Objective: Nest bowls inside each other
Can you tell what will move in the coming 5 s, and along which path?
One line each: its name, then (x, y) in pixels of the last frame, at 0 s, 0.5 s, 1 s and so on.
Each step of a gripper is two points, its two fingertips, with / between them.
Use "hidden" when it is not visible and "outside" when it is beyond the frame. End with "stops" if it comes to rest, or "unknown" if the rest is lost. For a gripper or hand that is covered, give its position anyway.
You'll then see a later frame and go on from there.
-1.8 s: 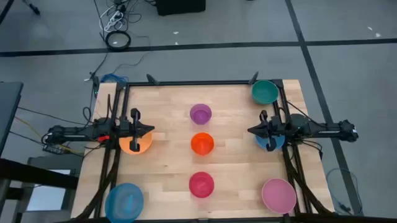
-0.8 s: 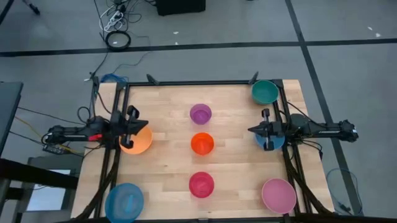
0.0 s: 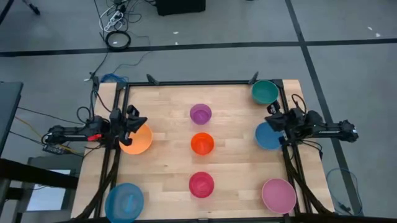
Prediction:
large light orange bowl: (136, 139) (136, 139) (136, 139) (136, 139) (136, 139) (136, 139) (136, 139) (136, 139) (136, 142) (131, 173) (126, 187)
robot's left gripper: (146, 120)/(146, 120) (149, 129)/(148, 129) (151, 133)/(151, 134) (154, 136)/(154, 136) (150, 140)/(150, 140) (148, 144)/(151, 148) (148, 147)/(151, 151) (144, 150)/(147, 154) (143, 158)/(143, 158) (129, 194)/(129, 194) (118, 219)/(118, 219)
robot's right gripper: (265, 118)/(265, 118) (265, 116)/(265, 116) (249, 116)/(249, 116) (238, 114)/(238, 114) (233, 110)/(233, 110) stops

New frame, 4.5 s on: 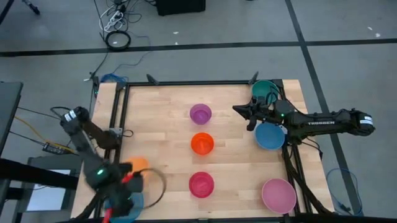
large light orange bowl: (131, 173) (126, 187) (123, 195) (124, 194) (126, 197) (152, 173) (171, 151) (177, 142) stops
translucent blue bowl: (124, 203) (124, 200) (124, 197) (125, 196) (127, 198) (153, 174) (171, 152) (177, 143) stops
robot's left gripper: (129, 194)/(129, 194) (118, 219)/(118, 219) (120, 212)/(119, 219) (126, 200)/(126, 205) (141, 190)/(141, 190) (166, 170)/(166, 170) (187, 146)/(187, 146) (191, 136)/(192, 138) (184, 121)/(186, 126) (176, 115)/(177, 120) (166, 111)/(168, 116)
robot's right gripper: (233, 107)/(233, 107) (233, 108)/(233, 108) (232, 112)/(232, 112) (232, 110)/(232, 110) (232, 113)/(232, 113) (232, 118)/(232, 118) (232, 121)/(232, 121) (231, 123)/(231, 123) (237, 110)/(237, 110) (245, 104)/(248, 102) (253, 102)/(258, 100)

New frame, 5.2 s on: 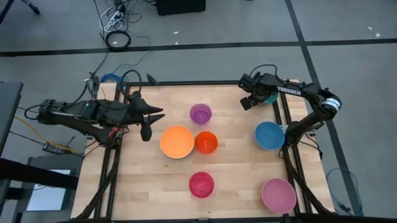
teal green bowl: (265, 92) (267, 95) (268, 98) (251, 100) (217, 115) (201, 125) (191, 133) (180, 141) stops
robot's left gripper: (163, 110)/(164, 115) (162, 110)/(163, 115) (160, 109)/(162, 114) (159, 109)/(161, 114) (157, 106)/(159, 111) (148, 102)/(150, 106) (146, 103)/(148, 107) (146, 103)/(148, 108) (147, 106)/(148, 111) stops
robot's right gripper: (255, 102)/(260, 100) (254, 103)/(258, 101) (255, 105)/(255, 104) (242, 109)/(242, 109) (213, 126)/(213, 126) (185, 149)/(185, 149) (183, 152)/(183, 151) (195, 145)/(197, 137) (225, 139)/(229, 133) (253, 143)/(258, 139) (256, 149)/(262, 145)

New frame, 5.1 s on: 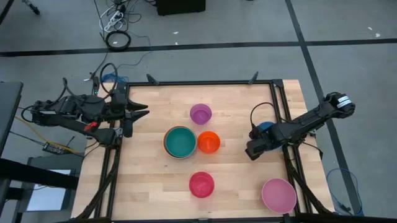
solid blue bowl: (269, 136) (252, 127) (214, 121) (196, 130) (182, 137) (181, 140) stops
robot's right gripper: (257, 149)/(261, 146) (246, 140)/(246, 140) (206, 136)/(206, 136) (183, 150)/(183, 150) (178, 154)/(178, 154) (178, 155)/(179, 154) (181, 149)/(183, 140) (210, 153)/(211, 151) (243, 146)/(243, 145) (271, 132)/(271, 132) (269, 127)/(269, 127)

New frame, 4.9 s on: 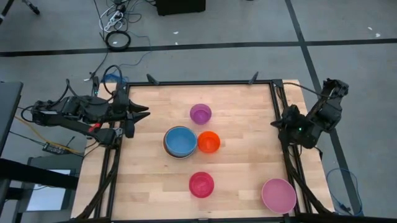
large light orange bowl: (180, 142) (180, 142) (180, 142) (180, 142) (180, 142) (180, 142) (180, 142) (180, 142) (180, 142) (181, 145) (184, 149)
translucent blue bowl: (180, 143) (180, 143) (180, 143) (180, 143) (180, 143) (180, 143) (180, 143) (180, 143) (180, 143) (181, 146) (184, 151)
large pink bowl: (279, 196) (279, 196) (279, 196) (279, 196) (279, 196) (279, 196) (274, 194) (254, 183) (210, 157) (190, 147) (185, 148)
robot's left gripper: (148, 109)/(150, 113) (150, 109)/(151, 114) (151, 111)/(152, 115) (157, 119)/(157, 124) (162, 118)/(161, 123) (163, 119)/(162, 124) (163, 119)/(162, 125) (163, 119)/(162, 125) (160, 114)/(160, 120) (140, 105)/(139, 110) (133, 103)/(133, 108)
robot's right gripper: (271, 125)/(271, 125) (260, 142)/(260, 142) (264, 176)/(264, 176) (283, 186)/(283, 186) (285, 179)/(285, 177) (282, 182)/(280, 177) (276, 181)/(276, 180) (250, 171)/(250, 171) (200, 143)/(200, 143) (181, 125)/(181, 125) (183, 134)/(183, 134)

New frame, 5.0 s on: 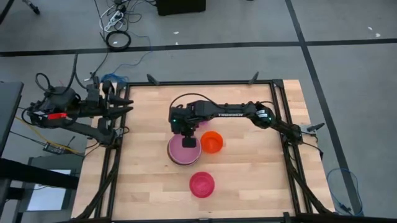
small red-orange bowl: (212, 142) (212, 142) (212, 142) (212, 142) (213, 142) (211, 143) (202, 145) (194, 146) (187, 149) (183, 150) (183, 150)
robot's right gripper: (183, 134)/(183, 134) (186, 137)/(186, 131) (197, 119)/(199, 112) (210, 144)/(211, 137) (214, 156)/(215, 150) (215, 153)/(215, 153) (206, 146)/(206, 146) (189, 156)/(189, 156) (187, 158)/(188, 152) (199, 135)/(200, 129) (203, 128)/(204, 122)

